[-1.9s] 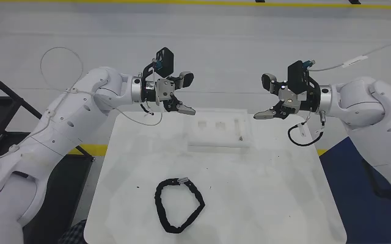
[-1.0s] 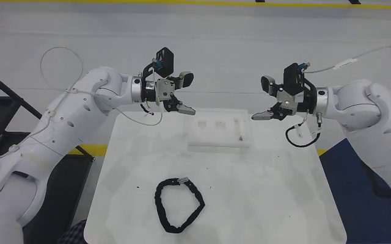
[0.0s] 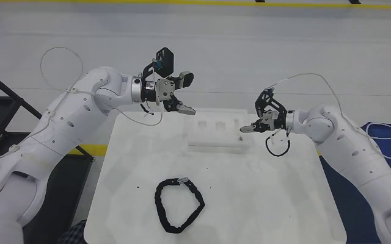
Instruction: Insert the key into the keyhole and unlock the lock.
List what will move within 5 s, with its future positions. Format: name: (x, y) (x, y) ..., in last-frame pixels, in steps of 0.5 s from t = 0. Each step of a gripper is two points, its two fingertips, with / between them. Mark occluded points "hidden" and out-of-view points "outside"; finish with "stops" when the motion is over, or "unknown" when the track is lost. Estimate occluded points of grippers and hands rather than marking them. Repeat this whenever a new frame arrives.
robot's right gripper: (240, 131)/(253, 110) (232, 141)/(248, 126) (229, 136)/(250, 130) (228, 135)/(251, 130) (228, 134)/(252, 129) (226, 138)/(253, 130) (228, 140)/(249, 134) (233, 140)/(246, 137) (233, 139)/(243, 137) (237, 139)/(241, 139) (239, 138)/(239, 138)

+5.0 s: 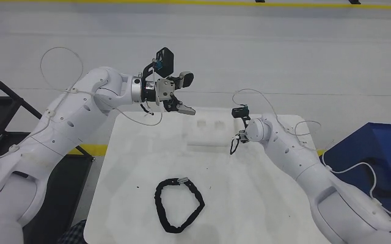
small metal key: (239, 137) (236, 129) (236, 126) (240, 124) (244, 123) stops
robot's left gripper: (192, 76)/(195, 114) (192, 76)/(195, 114) (192, 76)/(195, 114) (192, 76)/(195, 114) (192, 76)/(195, 114) (191, 82)/(195, 118) (194, 116)/(194, 151) (192, 129)/(191, 162) (191, 138)/(188, 171) (191, 138)/(188, 171) (187, 149)/(180, 184)
robot's right gripper: (239, 138)/(239, 138) (236, 130)/(236, 130) (234, 125)/(235, 125) (246, 122)/(246, 123) stops

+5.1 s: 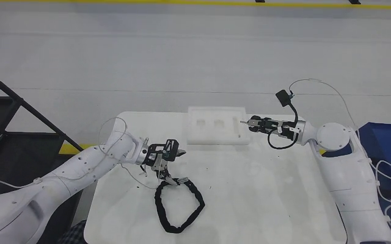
small metal key: (247, 123) (247, 123) (247, 123) (247, 123) (247, 123) (247, 123) (247, 123) (247, 123) (242, 132) (238, 141) (238, 140)
black chain lock: (179, 204) (179, 204) (179, 204) (179, 204) (179, 204) (179, 204) (179, 204) (180, 201) (192, 181) (205, 162) (202, 170)
robot's left gripper: (185, 151)/(177, 186) (179, 161)/(169, 195) (182, 161)/(174, 194) (183, 159)/(179, 192) (181, 162)/(181, 195) (184, 169)/(184, 189) (185, 178)/(185, 178) (188, 170)/(188, 171) (202, 162)/(201, 163) (211, 154)/(211, 156) (211, 154)/(211, 156)
robot's right gripper: (247, 122)/(247, 122) (247, 122)/(247, 122) (247, 122)/(247, 122) (247, 122)/(247, 122) (247, 122)/(247, 122) (247, 122)/(247, 122) (247, 122)/(247, 122) (247, 122)/(247, 122) (239, 136)/(239, 136) (238, 141)/(238, 141) (238, 140)/(238, 140)

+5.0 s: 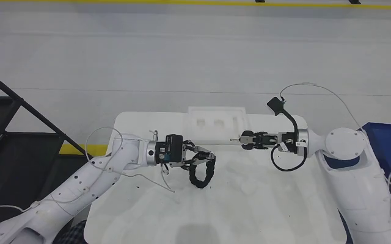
small metal key: (238, 140) (233, 159) (232, 153) (232, 155) (232, 154) (231, 153) (229, 154) (229, 153) (228, 153) (227, 153) (228, 156)
black chain lock: (202, 170) (210, 167) (213, 162) stops
robot's left gripper: (211, 154)/(211, 156) (219, 151)/(219, 152) (222, 150)/(222, 152) (222, 149)/(222, 151) (222, 150)/(221, 151) (222, 149)/(222, 150) (222, 149)/(222, 150) stops
robot's right gripper: (238, 140)/(238, 140) (233, 158)/(234, 158) (231, 153)/(231, 153) (231, 154)/(231, 154) (232, 152)/(232, 152) (230, 153)/(230, 153) (230, 153)/(230, 153) (226, 154)/(227, 154) (226, 152)/(226, 151) (224, 152)/(224, 152) (222, 150)/(222, 150)

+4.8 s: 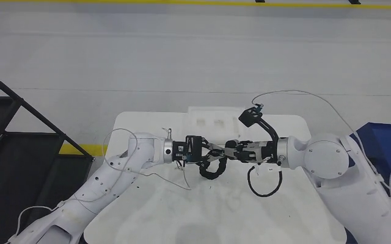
small metal key: (227, 152) (231, 161) (246, 179) (256, 175) (260, 173) (260, 173) (260, 173) (260, 173) (260, 173) (257, 167) (250, 151)
black chain lock: (213, 164) (213, 163) (209, 161) (202, 161) (199, 160) stops
robot's left gripper: (224, 151)/(224, 152) (222, 151)/(222, 152) (214, 143)/(214, 144) (201, 142)/(201, 143) (196, 143)/(196, 145) stops
robot's right gripper: (222, 151)/(223, 151) (220, 145)/(225, 143) (229, 136)/(240, 126) (242, 147)/(257, 137) (251, 158)/(273, 152) (250, 167)/(273, 163) (250, 166)/(267, 165) (256, 166)/(267, 167) (257, 167)/(263, 168) (258, 163)/(258, 163) (249, 150)/(249, 150)

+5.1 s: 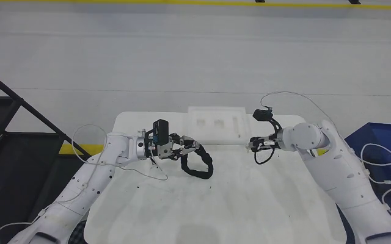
small metal key: (249, 148) (245, 140) (241, 132) stops
robot's right gripper: (248, 145)/(248, 145) (243, 128)/(243, 128) (242, 127)/(242, 127) (243, 130)/(243, 130) (242, 128)/(243, 128) stops

